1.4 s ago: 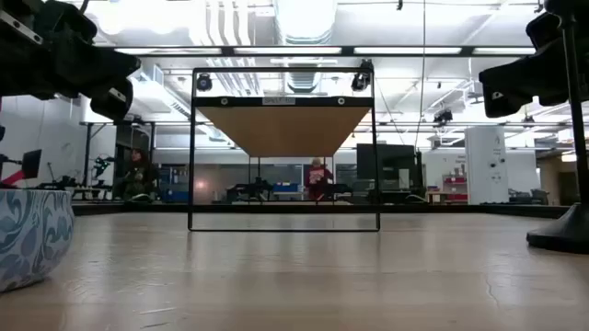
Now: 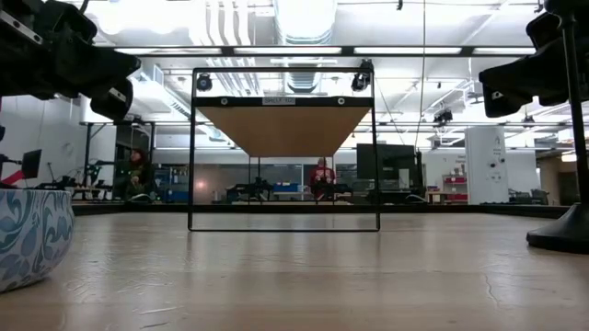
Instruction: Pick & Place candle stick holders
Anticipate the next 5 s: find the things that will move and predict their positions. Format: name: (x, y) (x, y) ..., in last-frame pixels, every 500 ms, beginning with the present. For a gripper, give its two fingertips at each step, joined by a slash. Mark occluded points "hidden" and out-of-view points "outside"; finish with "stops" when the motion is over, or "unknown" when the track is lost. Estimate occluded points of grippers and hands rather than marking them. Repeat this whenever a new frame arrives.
tall black candlestick holder: (574, 129) (574, 129) (574, 129) (574, 129) (574, 129) (574, 129) (574, 129) (574, 129) (574, 129) (574, 129) (566, 115)
robot's right gripper: (482, 77)/(482, 77) (482, 77)/(482, 77) (479, 79)/(479, 79) (466, 51)/(466, 51) (473, 34)/(473, 34) outside outside outside/(562, 64) outside/(564, 68) outside/(549, 75) (583, 22)/(548, 46)

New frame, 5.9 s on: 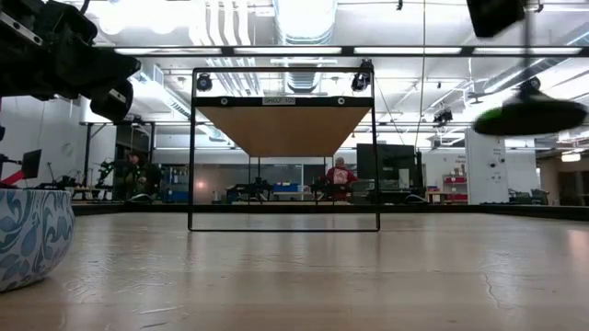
tall black candlestick holder: (528, 51) (423, 36) (332, 29) (298, 53) (274, 79) (267, 92) stops
robot's right gripper: outside outside (314, 7)/(315, 7) (283, 60)/(283, 61) (260, 72)/(261, 72) (254, 82)/(255, 83) (253, 86)/(254, 87) (253, 87)/(254, 88) (255, 93)/(261, 98) (288, 88)/(294, 96) (350, 22)/(347, 43)

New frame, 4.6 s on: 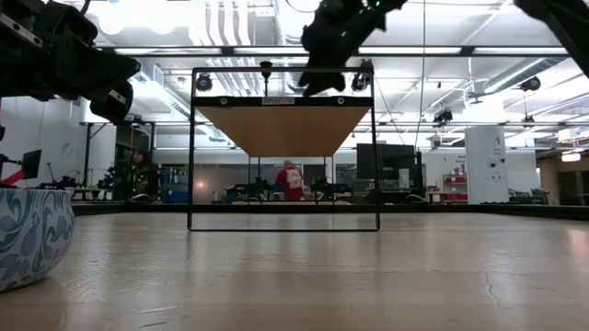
robot's right gripper: (299, 83)/(303, 93) (368, 3)/(363, 29) outside outside outside outside outside outside outside outside outside

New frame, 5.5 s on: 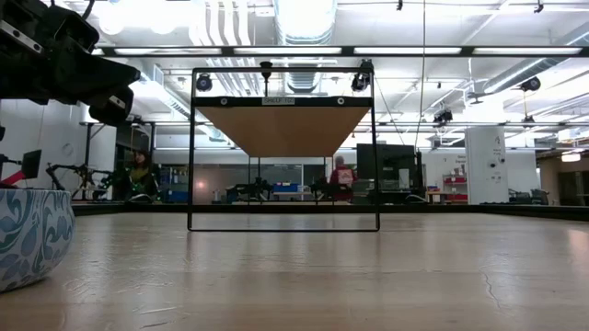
shorter black candlestick holder: hidden hidden hidden hidden (537, 37) (440, 12) (376, 4) (338, 34) (320, 62) (306, 85) (298, 98)
robot's right gripper: outside outside outside outside outside outside outside outside (309, 58)/(309, 58) (293, 91)/(293, 91) (296, 94)/(296, 94)

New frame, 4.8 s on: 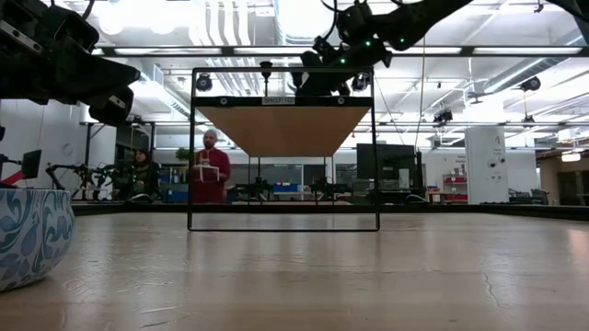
robot's right gripper: (296, 95)/(296, 95) (296, 96)/(297, 96) (295, 102)/(295, 102) (294, 102)/(295, 103) (298, 112)/(304, 116) (307, 87)/(311, 97) (355, 44)/(354, 59) (503, 35)/(495, 57) outside outside outside

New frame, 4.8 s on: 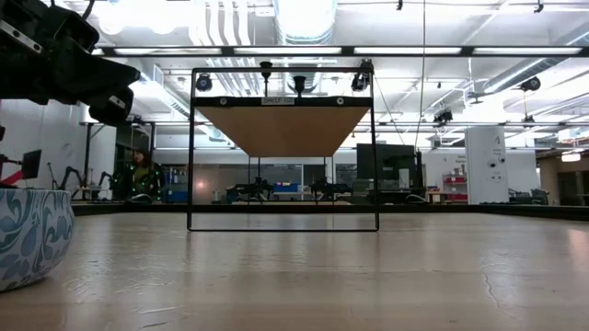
small pinkish round candle holder: hidden hidden hidden hidden hidden hidden (457, 42) (426, 47) (372, 54) (338, 73) (341, 79)
robot's right gripper: outside outside outside outside outside outside (498, 75)/(498, 75) (406, 60)/(406, 60) (367, 59)/(367, 59) (344, 89)/(344, 89) (348, 91)/(348, 91)

